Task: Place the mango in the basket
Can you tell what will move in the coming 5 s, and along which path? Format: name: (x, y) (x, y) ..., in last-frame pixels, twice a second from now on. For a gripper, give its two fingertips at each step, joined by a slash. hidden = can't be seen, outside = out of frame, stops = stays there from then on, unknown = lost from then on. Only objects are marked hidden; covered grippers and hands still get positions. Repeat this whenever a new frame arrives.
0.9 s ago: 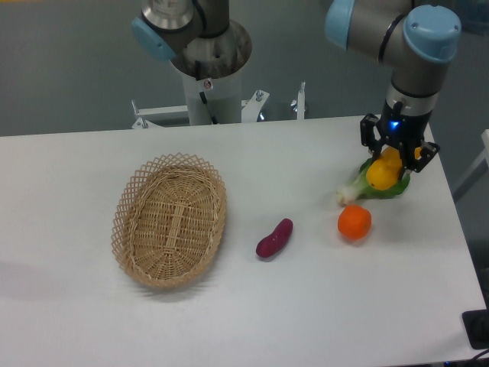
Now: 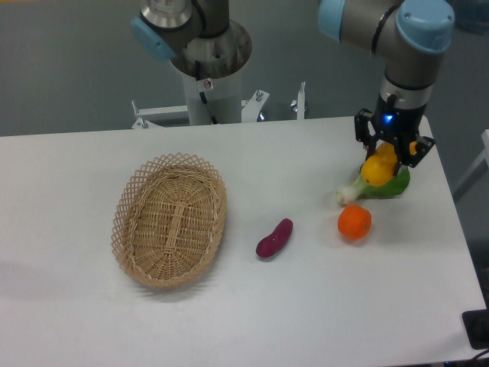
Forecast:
yellow mango: (386, 163) (352, 161) (311, 175) (273, 196) (212, 222) (175, 226) (162, 227) (160, 229) stops
gripper: (392, 171)/(376, 163) (361, 166)/(344, 159) (314, 183)/(296, 177) (284, 201)/(266, 196) (213, 233)/(196, 229) (172, 236)/(156, 230) (164, 238)/(149, 232) (161, 238)/(146, 232) (165, 240)/(142, 230) (184, 239)/(146, 225) (242, 235)/(198, 228)

